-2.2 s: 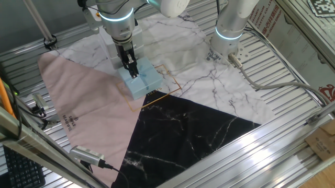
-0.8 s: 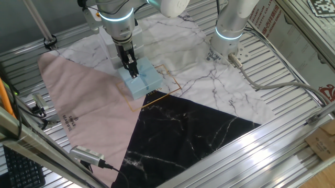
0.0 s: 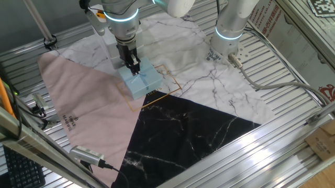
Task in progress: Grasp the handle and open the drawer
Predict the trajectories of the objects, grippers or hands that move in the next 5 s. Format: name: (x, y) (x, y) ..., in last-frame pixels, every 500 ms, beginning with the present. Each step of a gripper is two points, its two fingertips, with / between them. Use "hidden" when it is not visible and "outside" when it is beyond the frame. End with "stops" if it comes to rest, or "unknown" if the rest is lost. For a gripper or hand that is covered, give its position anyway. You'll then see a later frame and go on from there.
gripper: (135, 75)/(126, 64) (132, 72)/(129, 68) (131, 70)/(131, 70) (137, 68)/(137, 68) (139, 68)/(139, 68) (140, 67)/(140, 67) (141, 67)/(141, 67) (140, 67)/(140, 67) (141, 63)/(141, 63) (138, 58)/(138, 58) (134, 56)/(134, 56)

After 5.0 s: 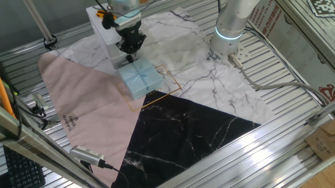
gripper: (133, 56)/(133, 56) (132, 52)/(132, 52) (131, 51)/(131, 51) (130, 48)/(130, 48) (128, 48)/(128, 48) (128, 46)/(128, 46) (127, 46)/(127, 46) (128, 46)/(128, 46) (129, 46)/(126, 47) (133, 44)/(121, 48) (132, 44)/(120, 48)

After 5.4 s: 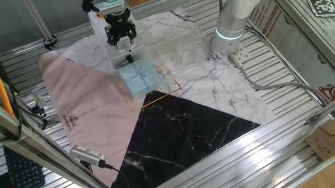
gripper: (130, 44)/(117, 49) (131, 44)/(118, 48) (131, 44)/(118, 48) (132, 45)/(120, 49) (133, 46)/(120, 50) (133, 46)/(121, 51) (134, 47)/(121, 51) stops

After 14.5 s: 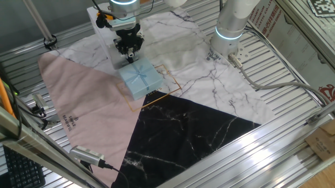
translucent plastic drawer with white handle: (120, 36) (121, 37) (121, 39) (122, 41) (122, 42) (122, 42) (123, 44) (123, 45) (124, 47) (125, 49) (125, 51)
gripper: (133, 56)/(128, 57) (133, 57)/(128, 59) (134, 59)/(129, 61) (135, 61)/(130, 62) (135, 62)/(130, 63) (135, 63)/(130, 65) (136, 65)/(131, 66) (136, 66)/(131, 68) (137, 68)/(132, 69) (138, 69)/(132, 70) (138, 70)/(133, 72)

